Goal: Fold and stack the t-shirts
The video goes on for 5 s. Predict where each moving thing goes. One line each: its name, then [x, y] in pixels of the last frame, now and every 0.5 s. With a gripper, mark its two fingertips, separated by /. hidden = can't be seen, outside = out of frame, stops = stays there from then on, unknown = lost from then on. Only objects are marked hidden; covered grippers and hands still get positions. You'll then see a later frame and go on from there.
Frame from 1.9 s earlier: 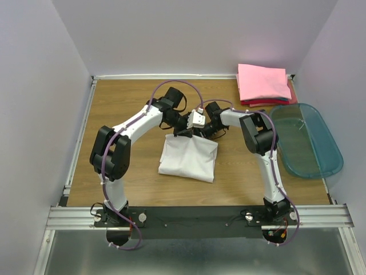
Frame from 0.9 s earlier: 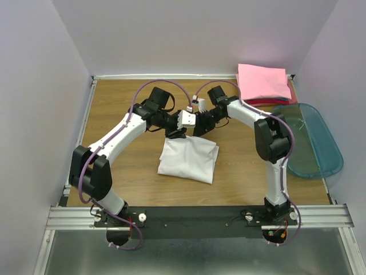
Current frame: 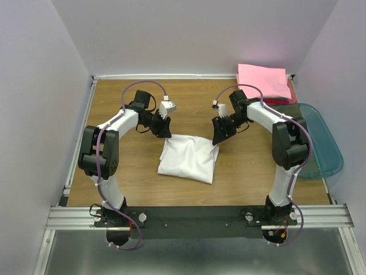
folded white t-shirt: [189, 159] [189, 158] [187, 154] [189, 148] [190, 144] [190, 143] [190, 137] [190, 136] stops
robot's left gripper: [169, 132]/[172, 136] [170, 132]/[172, 135] [167, 131]/[167, 131] [168, 127]/[168, 127] [164, 117]/[168, 121] [177, 126]/[183, 129] [173, 121]/[180, 124] [183, 150]/[188, 152] [180, 149]/[184, 151] [181, 150]/[184, 153] [176, 150]/[177, 152]
robot's right gripper: [213, 144]/[218, 142] [214, 145]/[217, 144] [216, 142]/[216, 142] [216, 137]/[216, 137] [211, 126]/[220, 123] [199, 125]/[206, 128] [201, 121]/[208, 125] [193, 140]/[199, 146] [197, 137]/[203, 144] [183, 150]/[189, 156] [191, 154]/[196, 159]

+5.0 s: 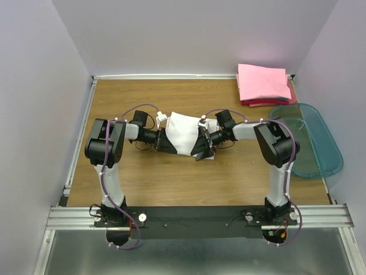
folded white t-shirt: [188, 135] [185, 135] [185, 136] [184, 130] [184, 129] [184, 129] [184, 129] [184, 130] stops
robot's left gripper: [176, 150]/[177, 152] [173, 150]/[175, 151] [175, 112]/[179, 115] [165, 113]/[171, 113] [186, 95]/[192, 109] [206, 139]/[206, 145] [207, 146]/[206, 151] [208, 146]/[208, 146] [209, 141]/[209, 141] stops
robot's right gripper: [191, 154]/[196, 159] [200, 153]/[206, 156] [196, 116]/[202, 117] [197, 114]/[204, 116] [205, 105]/[215, 107] [216, 118]/[228, 123] [217, 120]/[228, 126] [214, 129]/[222, 138] [206, 128]/[211, 138] [202, 126]/[204, 131] [199, 122]/[200, 125]

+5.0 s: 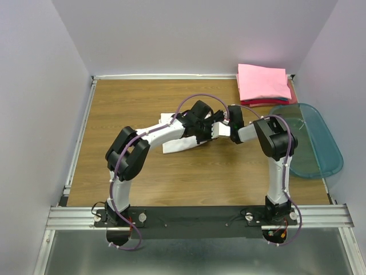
folded white t-shirt: [186, 131] [193, 129] [219, 94] [230, 88] [242, 78] [244, 73] [245, 68] [256, 70] [261, 79] stops
robot's left gripper: [212, 140]/[212, 140] [198, 120]/[201, 132] [183, 125]/[189, 139] [180, 128]/[187, 143] stops
robot's right gripper: [199, 122]/[200, 125] [202, 114]/[202, 114] [225, 82]/[225, 82] [236, 70]/[236, 70] [245, 65]/[245, 65] [249, 59]/[249, 59] [248, 55]/[248, 55] [265, 57]/[265, 57] [269, 71]/[269, 71] [271, 66]/[271, 66] [271, 70]/[271, 70]

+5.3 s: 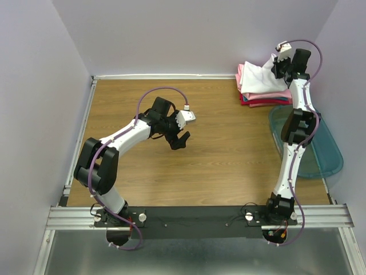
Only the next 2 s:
robot's left gripper: [179, 132]/[185, 146] [179, 132]/[185, 146] [178, 133]/[184, 148] [169, 126]/[178, 139] [149, 111]/[161, 123]
robot's right gripper: [272, 70]/[272, 70] [272, 67]/[286, 63] [274, 70]/[278, 70] [269, 81]/[283, 82] [271, 80]/[289, 78]

